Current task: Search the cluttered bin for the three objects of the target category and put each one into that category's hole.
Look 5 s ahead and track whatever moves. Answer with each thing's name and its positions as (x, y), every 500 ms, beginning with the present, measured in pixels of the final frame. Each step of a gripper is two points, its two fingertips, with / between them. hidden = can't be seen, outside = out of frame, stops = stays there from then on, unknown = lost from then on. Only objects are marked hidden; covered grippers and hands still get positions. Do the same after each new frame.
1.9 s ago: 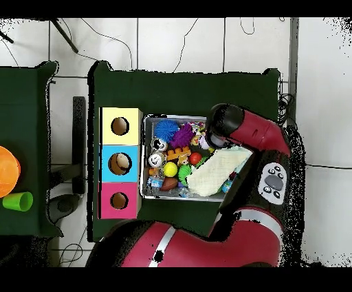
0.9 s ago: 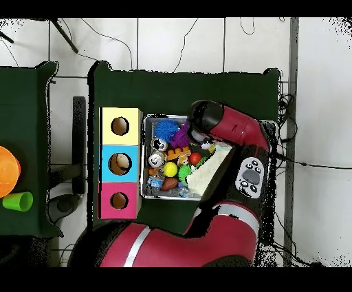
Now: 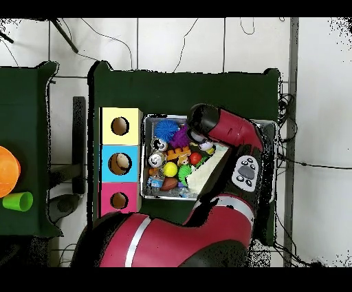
gripper: (204, 130)/(213, 136) (203, 129)/(212, 134) (200, 127)/(208, 133) (197, 127)/(205, 133) (203, 128)/(211, 135) (213, 129)/(221, 136) (211, 127)/(219, 134) (197, 126)/(205, 132) (199, 126)/(207, 133) (198, 132)/(206, 139) (197, 136)/(204, 143)

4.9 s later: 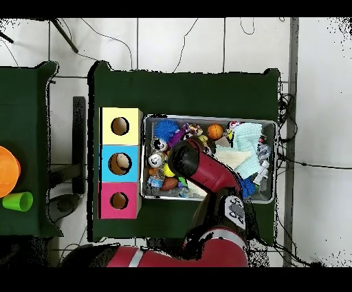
gripper: (197, 135)/(205, 143) (195, 136)/(202, 143) (196, 134)/(203, 142) (196, 134)/(203, 141) (197, 133)/(204, 140) (202, 135)/(202, 135) (202, 135)/(202, 135) (202, 136)/(202, 136) stops

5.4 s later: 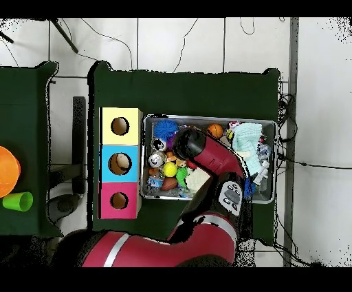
multicolored patterned toy: (192, 135) hidden hidden hidden hidden hidden (181, 154) (182, 151) (185, 149) (187, 146) (182, 141)
gripper: (197, 142)/(197, 142) (192, 148)/(192, 148) (187, 150)/(187, 150) (183, 152)/(183, 152) (182, 152)/(182, 153) (180, 153)/(180, 153) (175, 153)/(175, 154) (177, 150)/(177, 150) (183, 150)/(183, 150) (183, 146)/(184, 146) (181, 137)/(181, 137)

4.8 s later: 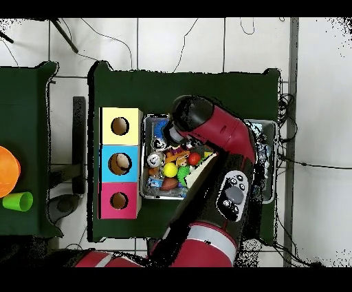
multicolored patterned toy: (184, 144) (180, 138) (172, 136) (172, 139) (175, 141) (176, 140) hidden hidden hidden hidden hidden
gripper: (183, 141)/(183, 141) (181, 134)/(181, 134) (174, 136)/(174, 136) (173, 137)/(174, 137) (181, 140)/(181, 140) (182, 141)/(182, 141) (185, 136)/(185, 137) (188, 136)/(188, 136) (184, 131)/(191, 140) (184, 130)/(191, 140) (187, 128)/(194, 138)

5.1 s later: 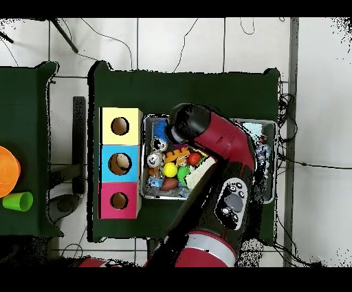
gripper: (189, 127)/(196, 137) (205, 125)/(210, 135) (205, 129)/(210, 138) (194, 131)/(199, 140) (192, 131)/(197, 139) (192, 134)/(197, 143) (189, 131)/(195, 140) (189, 136)/(195, 145) (197, 136)/(202, 145) stops

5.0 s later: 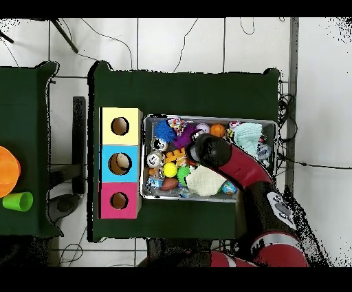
gripper: (198, 137)/(204, 146) (196, 142)/(201, 150) (199, 141)/(204, 150) (204, 139)/(209, 148) (192, 134)/(197, 142) (191, 128)/(197, 136) (195, 130)/(201, 139) (200, 128)/(205, 137) (199, 127)/(205, 136) (197, 130)/(203, 139) (197, 131)/(203, 140)

